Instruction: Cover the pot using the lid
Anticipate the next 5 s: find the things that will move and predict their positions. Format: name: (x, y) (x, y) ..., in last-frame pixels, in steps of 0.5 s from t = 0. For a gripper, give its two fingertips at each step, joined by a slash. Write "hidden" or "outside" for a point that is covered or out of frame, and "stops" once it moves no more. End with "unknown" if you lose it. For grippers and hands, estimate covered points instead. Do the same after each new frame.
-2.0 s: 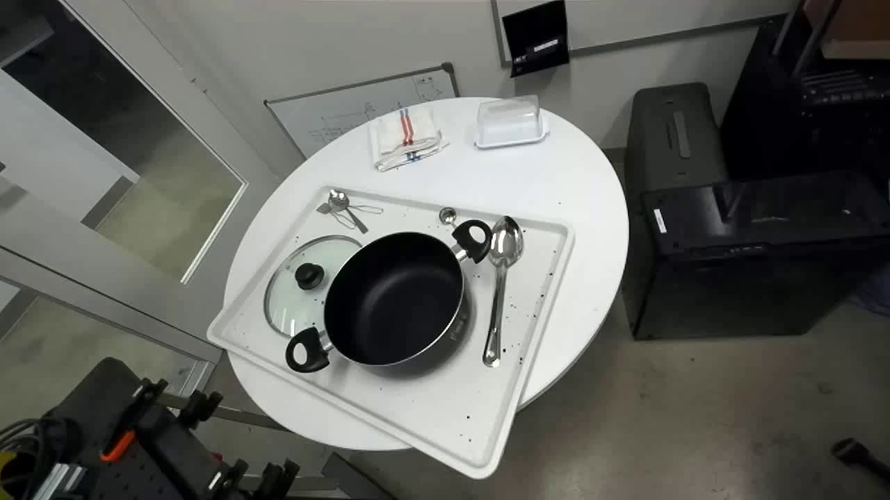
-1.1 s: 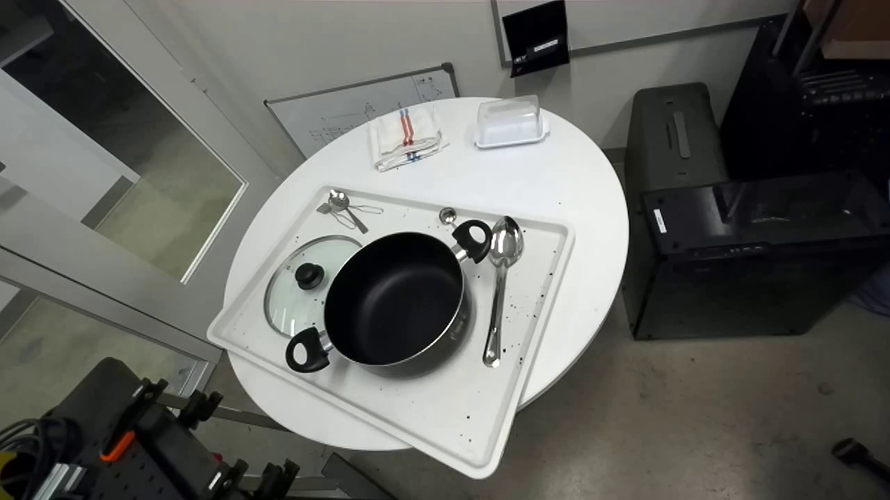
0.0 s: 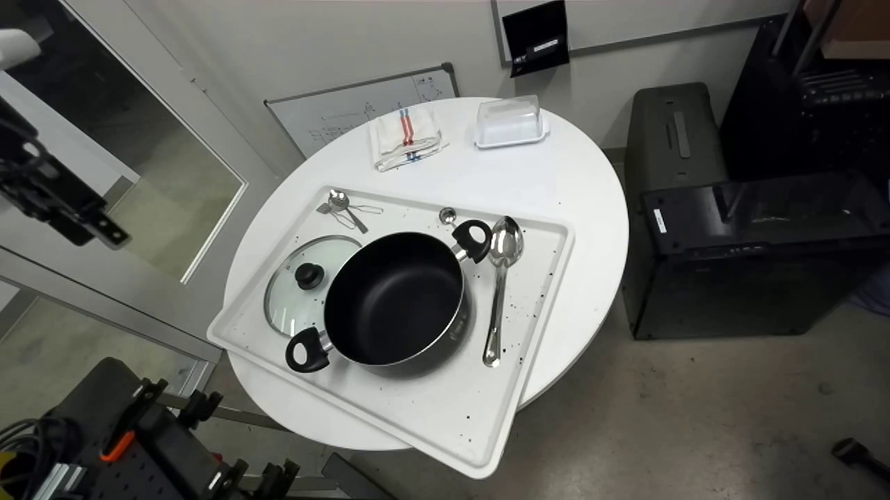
gripper: (127, 243)/(94, 241) (215, 267)/(174, 274) (270, 271)/(228, 283) (292, 274)/(253, 285) (306, 265)/(269, 276) (317, 270)/(281, 281) (324, 275)/(289, 285) (325, 275)/(296, 283) (320, 271)/(301, 276) (320, 270)/(301, 276) (313, 267)/(295, 273)

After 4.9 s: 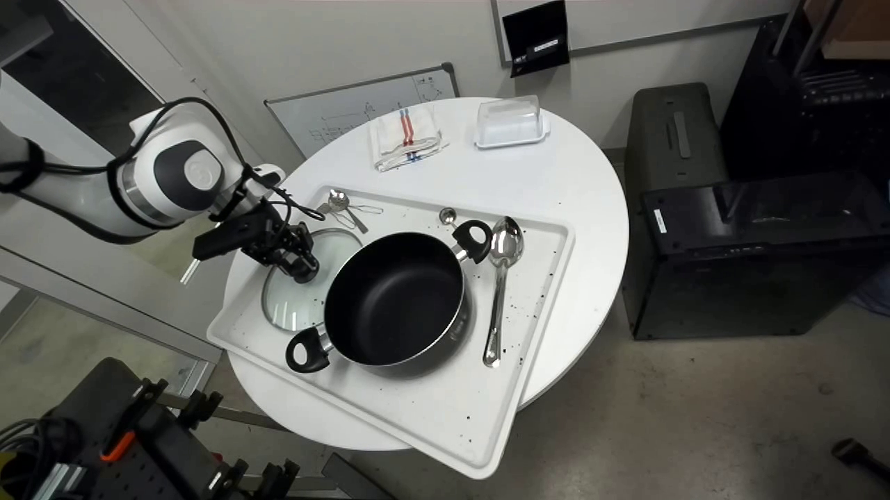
glass lid with black knob: (313, 281) (299, 270) (273, 264) (266, 267) (286, 278) (319, 294) (342, 296) (364, 295) (383, 294) stops
gripper: (315, 268)/(296, 274) (299, 258)/(280, 265) (274, 251)/(253, 258) (262, 252)/(241, 260) (283, 264)/(261, 267) (317, 282)/(296, 280) (342, 298)/(321, 289) (366, 292)/(346, 282) (382, 290)/(364, 278) (384, 283)/(367, 270) (385, 294)/(369, 277)

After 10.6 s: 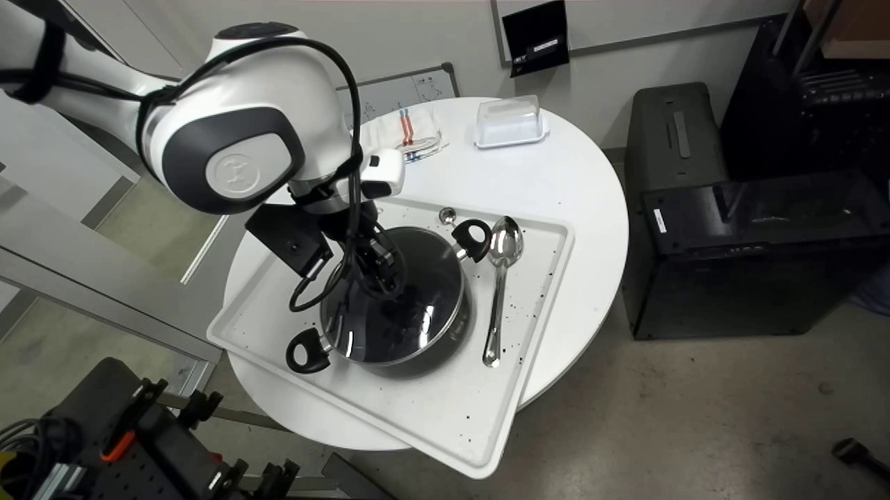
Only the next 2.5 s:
gripper: (392, 292)/(374, 279) (392, 293)/(374, 280) (396, 294)/(367, 272) (398, 289)/(364, 264) stops

